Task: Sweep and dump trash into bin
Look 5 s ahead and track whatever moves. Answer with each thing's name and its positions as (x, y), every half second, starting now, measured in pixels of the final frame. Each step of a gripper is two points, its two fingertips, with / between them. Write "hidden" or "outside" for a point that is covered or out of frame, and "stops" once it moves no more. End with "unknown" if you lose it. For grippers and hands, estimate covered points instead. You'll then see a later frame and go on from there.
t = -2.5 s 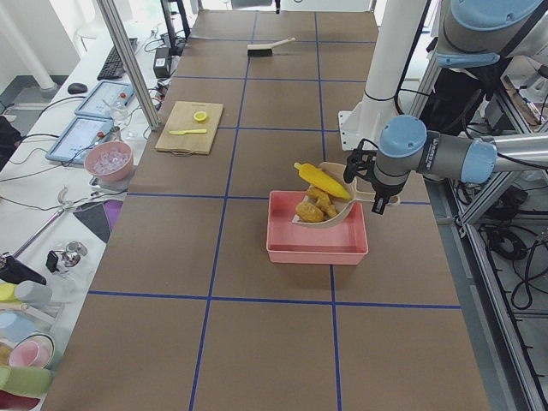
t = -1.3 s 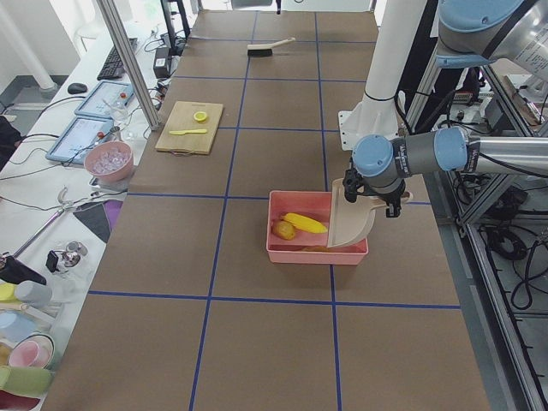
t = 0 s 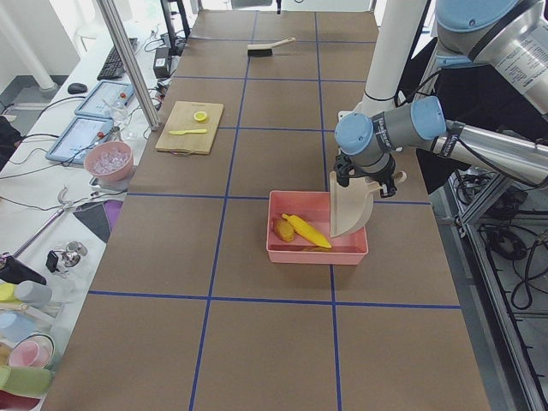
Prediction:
beige dustpan: (355, 201) (346, 205) (337, 209) (308, 208) (274, 205) (246, 191) (233, 148) (251, 129) (271, 119) (279, 125) (284, 133)
robot's left gripper: (392, 189)/(390, 179) (388, 189)/(386, 179) (381, 194)/(380, 184) (360, 206)/(361, 196) (329, 210)/(330, 201) (276, 197)/(280, 190) (259, 160)/(265, 155) (276, 137)/(283, 134) (287, 131)/(294, 129) (288, 139)/(295, 139) (289, 156)/(297, 156)

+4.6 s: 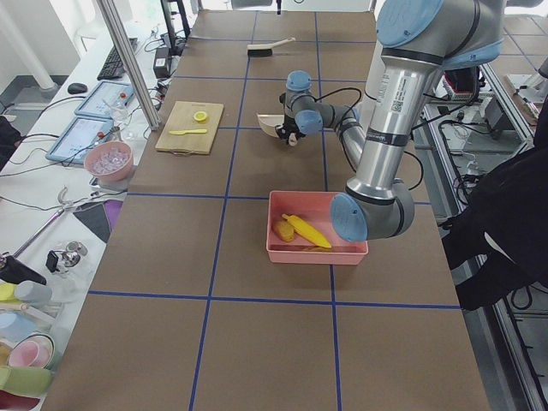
beige dustpan: (280, 127) (284, 134) (289, 141) (291, 142) stops
robot's left gripper: (287, 142)/(295, 142) (290, 157)/(297, 157) (294, 159)/(301, 159) (297, 160)/(304, 159) (293, 158)/(311, 157) (292, 152)/(313, 151) (285, 146)/(305, 142) (261, 151)/(280, 142) (239, 171)/(254, 156) (231, 207)/(240, 187) (245, 251)/(245, 225)

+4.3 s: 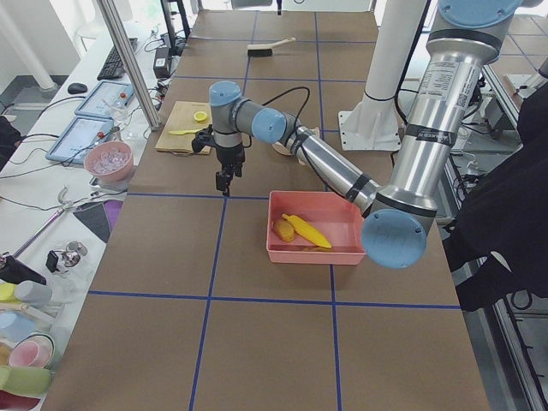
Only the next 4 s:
robot's left gripper: (227, 194)/(238, 176) (241, 233)/(244, 209) (250, 272)/(247, 244) (254, 285)/(251, 255) (257, 290)/(254, 260) (263, 289)/(257, 258) (267, 292)/(261, 261) (266, 295)/(262, 265) (267, 296)/(263, 265)

